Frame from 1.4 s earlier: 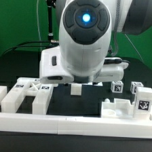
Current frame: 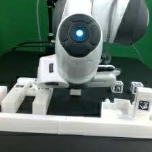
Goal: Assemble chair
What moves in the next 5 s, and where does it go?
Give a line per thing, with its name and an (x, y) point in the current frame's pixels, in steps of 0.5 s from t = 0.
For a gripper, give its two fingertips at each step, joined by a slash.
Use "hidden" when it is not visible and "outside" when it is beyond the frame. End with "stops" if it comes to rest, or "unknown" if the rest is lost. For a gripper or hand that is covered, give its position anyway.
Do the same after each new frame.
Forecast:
white chair leg: (76, 87) (79, 84) (87, 76) (101, 70) (110, 70) (112, 71) (111, 79) (110, 93) (113, 97) (114, 98) (115, 99)
gripper: (71, 88)/(80, 87) (82, 80)/(92, 79) (82, 74)/(92, 73) (99, 61)/(111, 60) (100, 58)/(112, 58) (108, 48)/(122, 49) (106, 56)/(119, 57) (104, 72)/(117, 74) (107, 78)/(120, 79) (109, 81)/(121, 82) (101, 80)/(129, 83)

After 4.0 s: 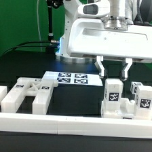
white chair leg: (113, 97) (114, 98) (115, 99) (115, 99) (115, 99) (115, 99) (114, 98) (115, 99) (116, 100) stops
gripper: (107, 78)/(120, 79) (109, 81)/(121, 82) (101, 80)/(129, 83) (103, 79)/(132, 81) (107, 81)/(137, 81) (99, 83)/(130, 83) (108, 83)/(121, 83) (109, 83)/(121, 85) (118, 84)/(124, 87) (109, 83)/(132, 88) (103, 86)/(135, 88)

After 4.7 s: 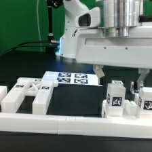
gripper: (105, 85)/(134, 89) (100, 88)/(132, 88) (107, 90)/(124, 90) (109, 89)/(122, 91) (111, 88)/(118, 91) (107, 86)/(126, 93) (101, 89)/(131, 93) (102, 93)/(132, 94) (110, 93)/(124, 94) (113, 92)/(121, 95) (117, 92)/(120, 96)

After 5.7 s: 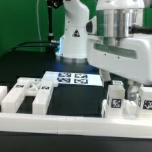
gripper: (109, 89)/(130, 97) (104, 91)/(134, 96) (100, 92)/(131, 93) (108, 92)/(122, 93) (108, 90)/(117, 94) (114, 91)/(116, 96) (114, 89)/(115, 98) (119, 66)/(124, 72) (118, 69)/(123, 75) (114, 62)/(126, 67) (116, 64)/(137, 67)

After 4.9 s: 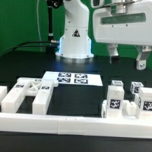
white chair leg: (115, 102) (115, 102) (115, 102) (115, 102) (114, 102) (115, 101) (116, 101) (112, 99) (98, 92) (84, 84) (83, 83)
white chair seat: (126, 113) (126, 113) (126, 113) (126, 113) (126, 113) (126, 112) (127, 112) (123, 111) (109, 104) (95, 90) (95, 81)
gripper: (118, 63)/(137, 67) (103, 74)/(133, 76) (95, 82)/(125, 83) (80, 99)/(108, 101) (91, 110)/(119, 113) (99, 113)/(114, 114) (103, 113)/(105, 113) (103, 113)/(105, 113) (83, 101)/(85, 102) (74, 87)/(76, 87) (75, 79)/(77, 79)

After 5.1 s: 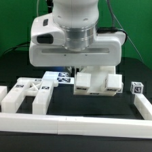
white chair leg: (83, 83) (81, 89) (78, 100) (77, 104) stops
white chair seat: (95, 79) (93, 80) (91, 85) (91, 88) stops
gripper: (74, 75)/(76, 75) (72, 76)/(74, 76) (72, 84)/(73, 84) (71, 88)/(73, 88) (71, 89)/(72, 89) (61, 90)/(82, 91) (59, 90)/(84, 91) (58, 90)/(84, 91) (54, 86)/(81, 87) (50, 68)/(78, 68) (25, 56)/(54, 55)

